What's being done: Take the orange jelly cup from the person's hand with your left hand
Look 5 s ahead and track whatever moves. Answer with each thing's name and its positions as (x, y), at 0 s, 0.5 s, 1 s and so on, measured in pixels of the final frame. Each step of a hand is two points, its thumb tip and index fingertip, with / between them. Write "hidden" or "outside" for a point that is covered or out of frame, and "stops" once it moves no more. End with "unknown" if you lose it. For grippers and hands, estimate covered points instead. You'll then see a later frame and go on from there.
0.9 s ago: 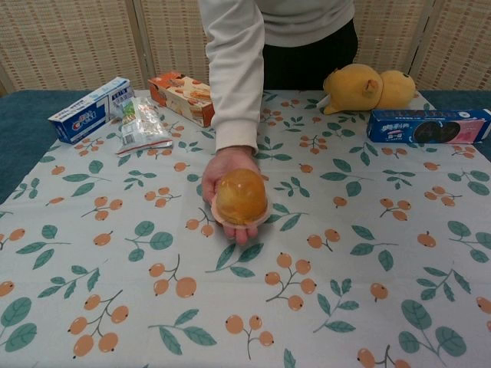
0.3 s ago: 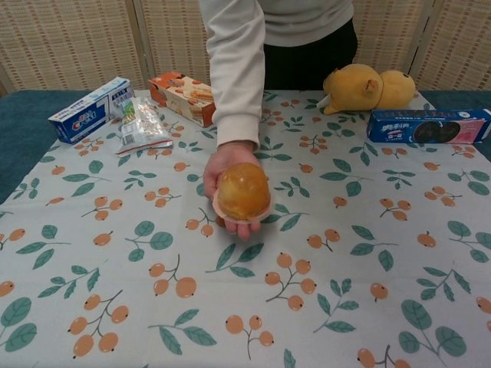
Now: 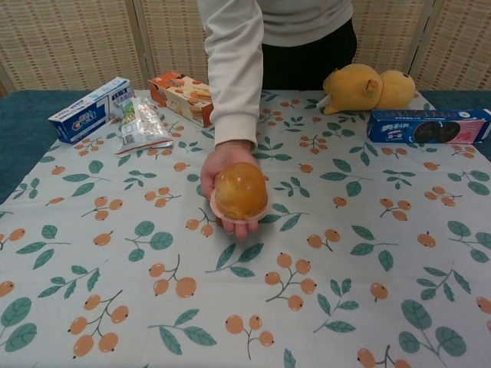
orange jelly cup: (240, 192) (240, 195) (239, 195) (238, 195) (238, 197) (240, 197) (242, 197) (211, 161) (145, 160) (130, 189) (134, 201)
left robot hand: outside (0, 127)/(15, 59) (104, 178)/(169, 116) (185, 199)/(246, 149) (213, 205)/(260, 171) (228, 208)/(267, 182) (236, 208)/(270, 182) (204, 171)/(235, 144) (137, 171)/(170, 144) (123, 200)/(155, 174) (111, 196)/(151, 156)
human hand on the right: (208, 196)/(229, 232) (208, 199)/(229, 234) (206, 199)/(228, 234) (205, 199)/(226, 234) (206, 199)/(226, 235) (210, 199)/(229, 236) (215, 198)/(234, 235) (208, 192)/(229, 224) (202, 187)/(220, 215) (205, 178)/(222, 204) (203, 166)/(219, 192)

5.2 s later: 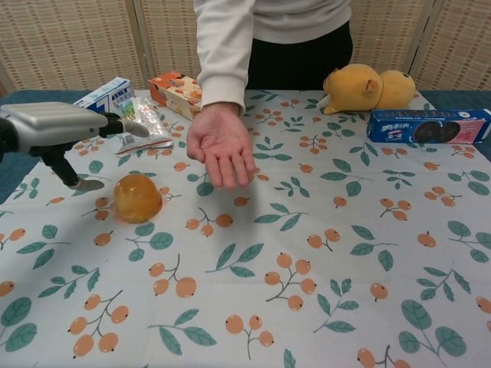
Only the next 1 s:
human hand on the right: (201, 161)/(216, 187) (203, 153)/(219, 177) (205, 145)/(222, 167)

